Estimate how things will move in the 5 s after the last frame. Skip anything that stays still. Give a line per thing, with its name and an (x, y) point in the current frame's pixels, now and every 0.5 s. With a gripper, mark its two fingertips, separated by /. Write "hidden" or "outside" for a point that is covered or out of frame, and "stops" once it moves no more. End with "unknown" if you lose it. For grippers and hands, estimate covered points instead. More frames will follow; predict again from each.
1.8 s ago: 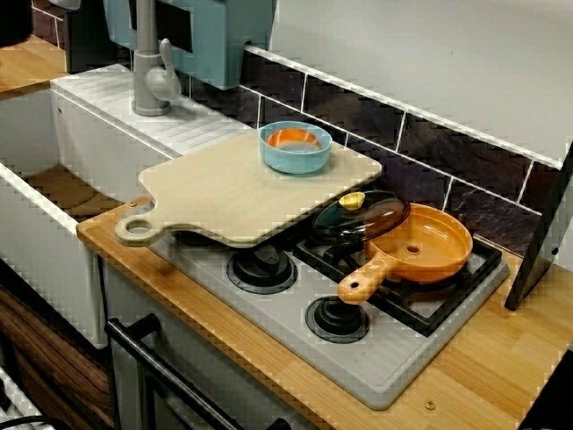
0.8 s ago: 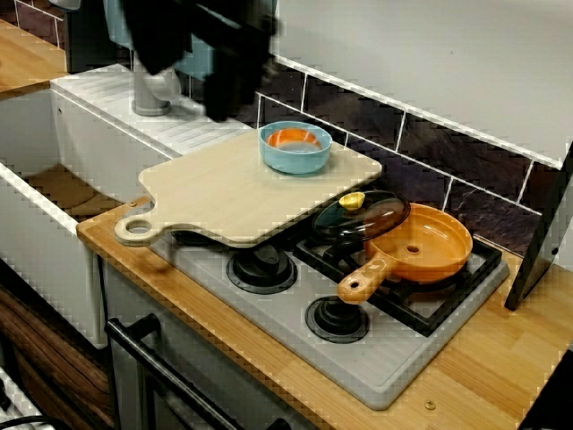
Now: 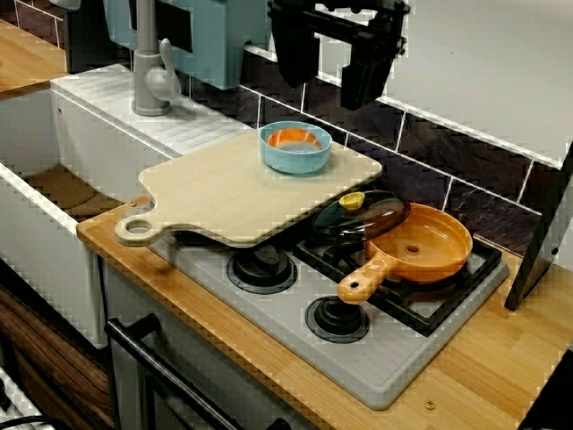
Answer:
black robot gripper: (298, 82)/(355, 107) (304, 104)/(358, 109) (315, 122)/(368, 112) (311, 131)/(362, 120) (307, 137)/(356, 125) (304, 140)/(350, 127) (300, 143)/(344, 128) (298, 161)/(342, 146) (297, 188)/(343, 174) (311, 206)/(355, 189) (333, 218)/(374, 196)

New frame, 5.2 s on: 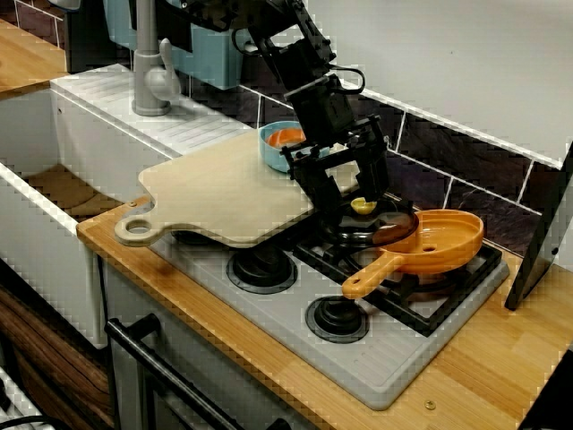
glass lid with yellow knob: (368, 222) (372, 222) (372, 222) (372, 222) (372, 222) (372, 222) (372, 222) (376, 221) (382, 219) (376, 220) (361, 195)
black robot gripper: (333, 219)/(374, 197) (347, 213)/(365, 202) (335, 226)/(371, 205) (338, 216)/(381, 202) (342, 206)/(391, 199) (345, 202)/(395, 195) (345, 214)/(395, 206) (348, 217)/(394, 208) (362, 215)/(389, 211) (354, 213)/(381, 208) (339, 187)/(366, 181)

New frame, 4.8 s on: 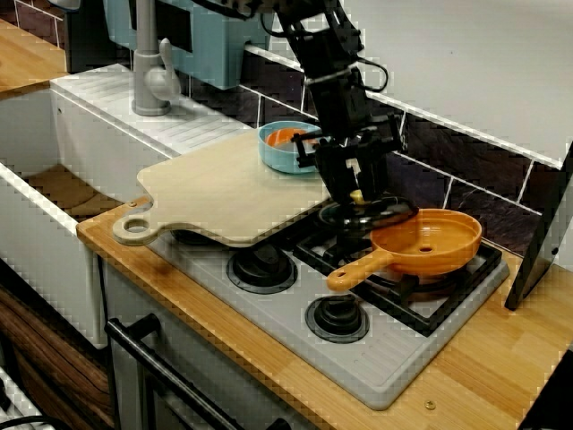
glass lid with yellow knob: (368, 211) (351, 170) (320, 148) (286, 141) (248, 150) (224, 166) (211, 178) stops
black robot gripper: (346, 203)/(373, 198) (329, 162)/(355, 155) (300, 141)/(326, 133) (265, 133)/(291, 127) (228, 139)/(253, 137) (204, 149)/(234, 149) (189, 152)/(230, 153) (226, 137)/(263, 143) (255, 134)/(290, 145) (271, 153)/(308, 166) (287, 171)/(327, 188)

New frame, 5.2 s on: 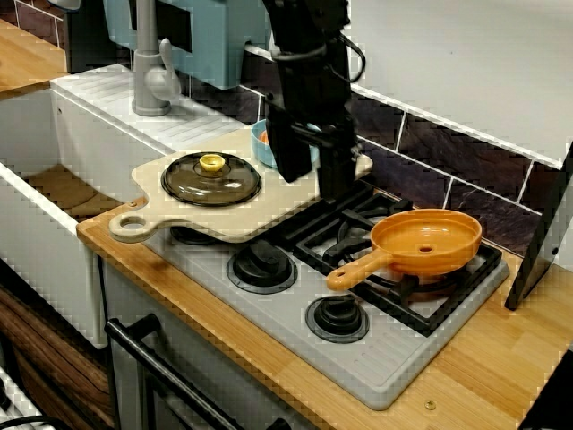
orange frying pan: (415, 246) (415, 246) (415, 246) (415, 246) (415, 246) (416, 246) (416, 246) (416, 246) (398, 220) (394, 212) (392, 195)
black robot gripper: (294, 178)/(334, 196) (312, 210)/(359, 227) (323, 228)/(370, 244) (327, 243)/(376, 260) (326, 254)/(373, 271) (326, 274)/(371, 292) (330, 286)/(370, 305) (333, 288)/(365, 305) (317, 254)/(351, 271) (310, 245)/(345, 263) (305, 228)/(339, 246)

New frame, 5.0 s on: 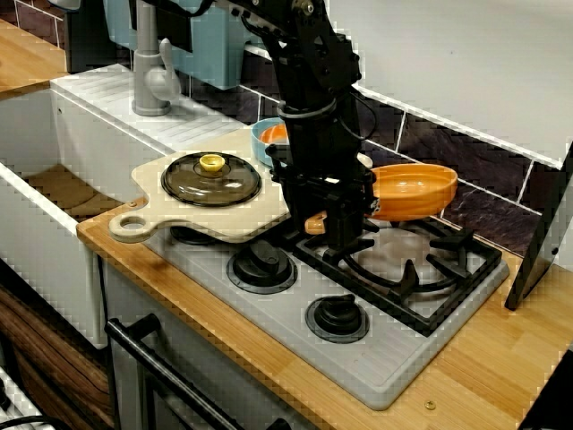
orange frying pan: (392, 195) (395, 188) (402, 181) (402, 179) (401, 176) (398, 170) (396, 153) (396, 137) (395, 128) (394, 119) (395, 102)
black robot gripper: (305, 228)/(339, 246) (302, 219)/(331, 237) (305, 210)/(329, 231) (304, 203)/(326, 226) (302, 196)/(324, 221) (299, 187)/(320, 212) (298, 167)/(319, 191) (297, 152)/(320, 176) (296, 141)/(318, 164) (294, 131)/(316, 153) (291, 116)/(315, 136)

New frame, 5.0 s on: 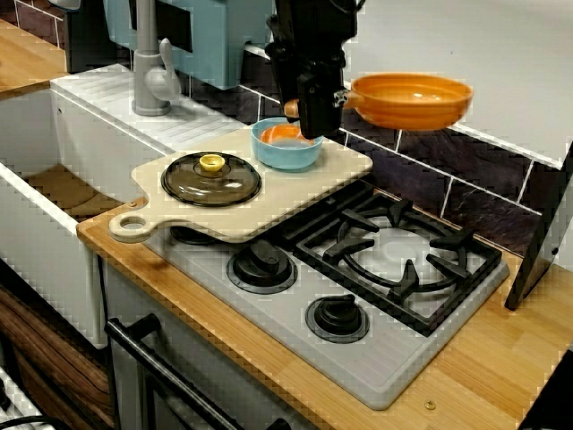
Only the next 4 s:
orange frying pan: (395, 102) (391, 86) (389, 72) (388, 61) (386, 58) (382, 56) (380, 52) (379, 46) (377, 41)
black robot gripper: (291, 116)/(315, 136) (286, 100)/(310, 118) (282, 86)/(307, 105) (281, 77)/(306, 94) (279, 75)/(304, 91) (275, 73)/(299, 89) (273, 69)/(297, 84) (271, 64)/(296, 79) (270, 58)/(294, 73)

